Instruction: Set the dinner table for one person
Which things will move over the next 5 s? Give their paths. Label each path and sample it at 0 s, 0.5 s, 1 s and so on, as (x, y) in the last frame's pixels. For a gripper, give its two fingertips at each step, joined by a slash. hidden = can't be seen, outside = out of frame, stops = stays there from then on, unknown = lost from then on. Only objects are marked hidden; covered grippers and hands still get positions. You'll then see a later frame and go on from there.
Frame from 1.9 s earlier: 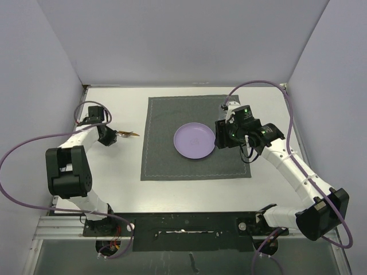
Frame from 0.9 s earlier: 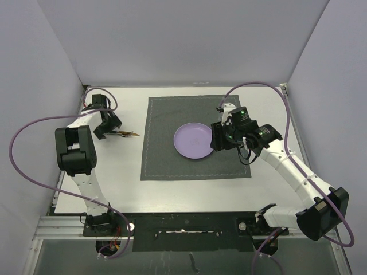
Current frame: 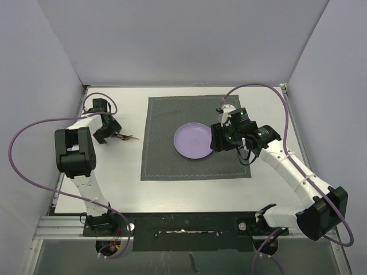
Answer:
knife with gold blade and dark handle: (120, 135) (118, 143) (117, 147) (119, 147) (119, 135) (124, 147) (130, 152) (139, 155) (141, 151) (139, 135) (139, 129)
silver fork: (114, 136) (114, 142) (115, 145) (119, 147) stops
robot's left gripper: (106, 142)/(118, 134) (108, 149)/(119, 141) (115, 144)/(116, 143) (118, 144)/(119, 143) (118, 130)/(119, 129) (122, 143)/(123, 142) (120, 142)/(120, 141) (138, 156)/(138, 155) (139, 156)/(138, 155) (135, 142)/(134, 139) (133, 131)/(133, 128)
robot's right gripper: (211, 147)/(221, 144) (210, 147)/(219, 144) (210, 147)/(219, 144) (210, 147)/(219, 144) (206, 149)/(215, 146) (196, 154)/(204, 150) (192, 156)/(201, 152) (192, 158)/(201, 154) (192, 158)/(201, 153) (195, 157)/(204, 152) (198, 158)/(207, 153)

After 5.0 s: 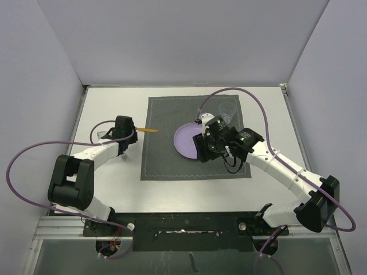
knife with gold blade and dark handle: (139, 129) (139, 129) (139, 129) (139, 129) (139, 129) (139, 129) (139, 129) (139, 129) (141, 122) (149, 119) (156, 116)
robot's left gripper: (135, 132)/(135, 129) (107, 96)/(115, 85) (126, 114)/(138, 117) (124, 101)/(132, 114) (124, 109)/(128, 123) (127, 119)/(131, 133) (128, 123)/(131, 137) (128, 125)/(130, 130) (129, 125)/(129, 126) (138, 121)/(139, 122) (147, 123)/(148, 124)
robot's right gripper: (198, 158)/(207, 153) (191, 162)/(199, 156) (191, 162)/(200, 157) (198, 166)/(207, 161) (205, 165)/(214, 159) (208, 165)/(217, 159) (210, 164)/(219, 158) (210, 163)/(219, 158) (210, 162)/(219, 157) (212, 161)/(222, 155) (215, 159)/(225, 154)

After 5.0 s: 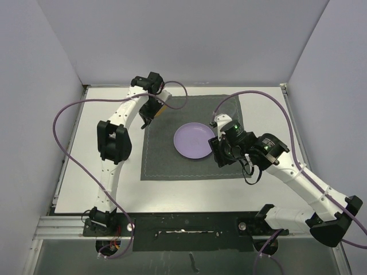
knife with gold blade and dark handle: (155, 116) (174, 119) (198, 126) (218, 131) (228, 141) (229, 142) (229, 145) (222, 152) stops
robot's left gripper: (147, 123)/(149, 124) (171, 128)/(173, 128) (198, 139)/(199, 139) (220, 143)/(222, 142) (231, 153)/(232, 153) (229, 153)/(231, 152) (230, 153)/(232, 153) (223, 163)/(225, 163) (225, 159)/(227, 159) (224, 162)/(226, 162) (225, 162)/(227, 162)
robot's right gripper: (216, 159)/(226, 154) (221, 152)/(231, 147) (225, 148)/(236, 143) (231, 144)/(243, 139) (236, 144)/(248, 139) (237, 144)/(250, 139) (238, 143)/(251, 138) (240, 142)/(253, 137) (242, 142)/(255, 137) stops

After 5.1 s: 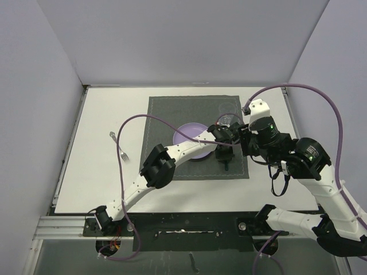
robot's left gripper: (226, 162)/(227, 162) (228, 162)/(229, 162) (228, 161)/(230, 161) (227, 160)/(229, 159) (226, 160)/(229, 159) (226, 160)/(231, 159) (226, 159)/(232, 158) (230, 147)/(237, 146) (185, 129)/(192, 129) (130, 133)/(136, 131) (117, 140)/(123, 140)
robot's right gripper: (244, 142)/(257, 137) (244, 142)/(258, 137) (245, 142)/(258, 137) (245, 142)/(259, 137) (245, 142)/(259, 137) (245, 142)/(259, 137) (245, 142)/(259, 137) (250, 138)/(265, 134) (257, 137)/(274, 133) (243, 141)/(259, 137) (241, 145)/(257, 140)

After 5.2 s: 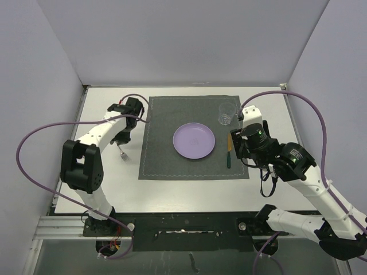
robot's left gripper: (112, 143)/(117, 144) (114, 160)/(117, 162) (121, 161)/(125, 163) (121, 160)/(126, 162) (126, 160)/(130, 161) (132, 151)/(136, 152) (132, 145)/(136, 145) (131, 134)/(135, 135) (128, 134)/(132, 135) (121, 145)/(124, 148) (119, 146)/(121, 151)

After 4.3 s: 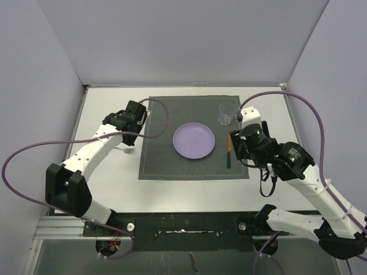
silver fork: (120, 149) (120, 149) (120, 149) (120, 149) (119, 148) (119, 148) (119, 148) (120, 146) (120, 143) stops
robot's left gripper: (124, 141)/(126, 142) (120, 150)/(122, 154) (123, 143)/(126, 150) (116, 137)/(119, 145) (116, 141)/(118, 149) (117, 144)/(119, 152) (118, 148)/(120, 155) (119, 147)/(120, 153) (119, 141)/(121, 146) (121, 140)/(123, 145) (119, 137)/(121, 142)

